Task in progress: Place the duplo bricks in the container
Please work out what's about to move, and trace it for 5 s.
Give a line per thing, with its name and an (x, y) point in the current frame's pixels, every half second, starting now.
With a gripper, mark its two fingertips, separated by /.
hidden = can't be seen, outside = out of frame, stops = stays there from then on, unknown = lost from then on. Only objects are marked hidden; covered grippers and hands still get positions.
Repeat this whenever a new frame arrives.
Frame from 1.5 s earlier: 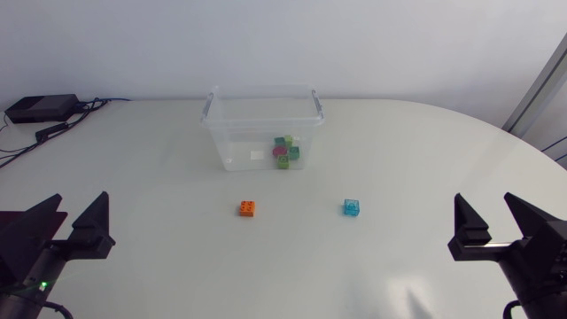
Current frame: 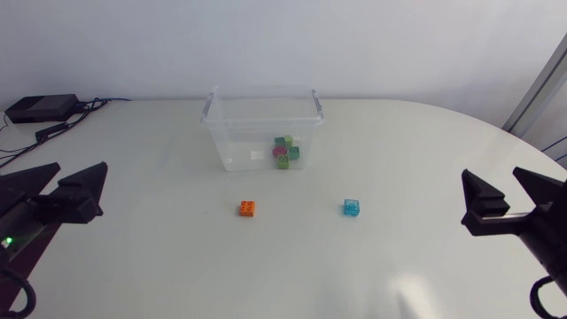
orange duplo brick: (247, 208) (247, 208) (247, 208) (247, 208) (246, 208) (246, 207) (242, 175) (232, 124) (227, 108) (242, 151) (246, 161)
robot's left gripper: (63, 169)/(113, 170) (116, 166)/(158, 167) (192, 186)/(224, 190) (226, 199)/(255, 204) (230, 209)/(255, 214) (241, 209)/(252, 211) (236, 185)/(248, 187) (222, 113)/(235, 112) (218, 105)/(231, 104) (203, 109)/(239, 110) (159, 92)/(203, 92)
robot's right gripper: (455, 176)/(509, 174) (438, 159)/(486, 161) (390, 167)/(431, 171) (358, 184)/(395, 189) (346, 196)/(382, 198) (340, 206)/(371, 206) (344, 214)/(360, 214) (345, 205)/(357, 204) (338, 177)/(352, 176) (317, 106)/(332, 105) (293, 91)/(307, 90)

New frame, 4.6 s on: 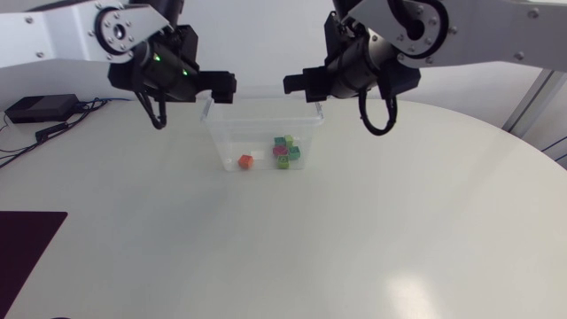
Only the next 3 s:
robot's left gripper: (195, 103)/(233, 105) (152, 102)/(197, 103) (126, 128)/(174, 132) (92, 134)/(143, 139) (63, 144)/(118, 150) (30, 153)/(90, 156) (45, 176)/(101, 178)
robot's right gripper: (312, 98)/(327, 96) (290, 92)/(303, 91) (275, 97)/(293, 94) (278, 90)/(314, 84) (340, 77)/(388, 70) (434, 107)/(493, 104) (459, 154)/(517, 153)

